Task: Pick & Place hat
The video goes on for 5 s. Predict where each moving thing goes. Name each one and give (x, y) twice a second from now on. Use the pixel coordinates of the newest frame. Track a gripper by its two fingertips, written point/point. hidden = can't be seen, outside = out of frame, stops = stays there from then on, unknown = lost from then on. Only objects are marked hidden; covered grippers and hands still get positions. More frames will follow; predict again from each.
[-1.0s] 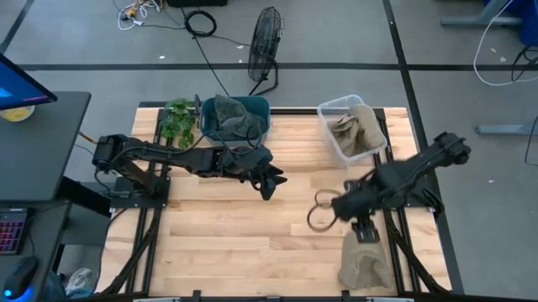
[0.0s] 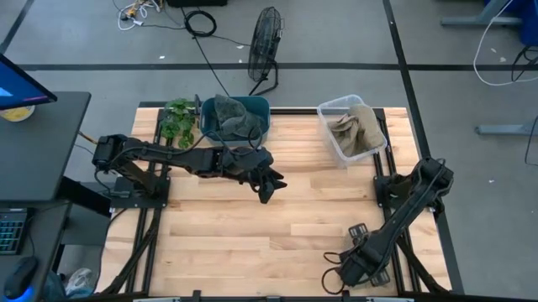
beige hat: (365, 261) (363, 256) (357, 239) (348, 186) (355, 132) (361, 121) (355, 129) (352, 131) stops
robot's left gripper: (284, 178)/(286, 185) (284, 178)/(286, 184) (284, 177)/(287, 184) (284, 177)/(287, 184) (284, 177)/(287, 184) (284, 174)/(287, 181) (284, 174)/(287, 180) (284, 174)/(287, 180) (283, 174)/(287, 180) (270, 158)/(271, 166) (227, 143)/(231, 150)
robot's right gripper: (373, 264)/(367, 250) (366, 252)/(364, 247) (363, 239)/(363, 239) (346, 181)/(346, 181) (362, 125)/(362, 124) (368, 114)/(368, 114) (354, 128)/(354, 128) (343, 145)/(343, 145) (342, 143)/(343, 137) (331, 133)/(335, 122) (332, 142)/(333, 132)

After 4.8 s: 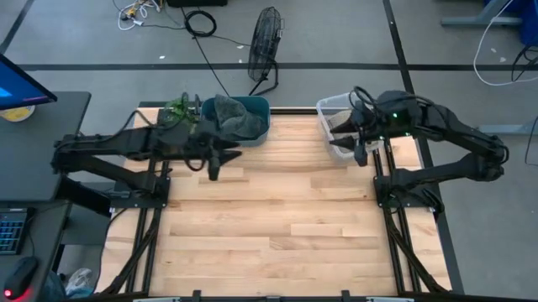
robot's left gripper: (243, 146)/(245, 154) (220, 147)/(222, 153) (213, 155)/(214, 157) (211, 161)/(211, 161) (209, 162)/(209, 163) (210, 163)/(210, 163) (211, 166)/(211, 166) stops
robot's right gripper: (329, 142)/(330, 132) (336, 144)/(336, 135) (338, 153)/(339, 144) (341, 158)/(341, 149) (342, 161)/(342, 153) (337, 166)/(337, 158) stops

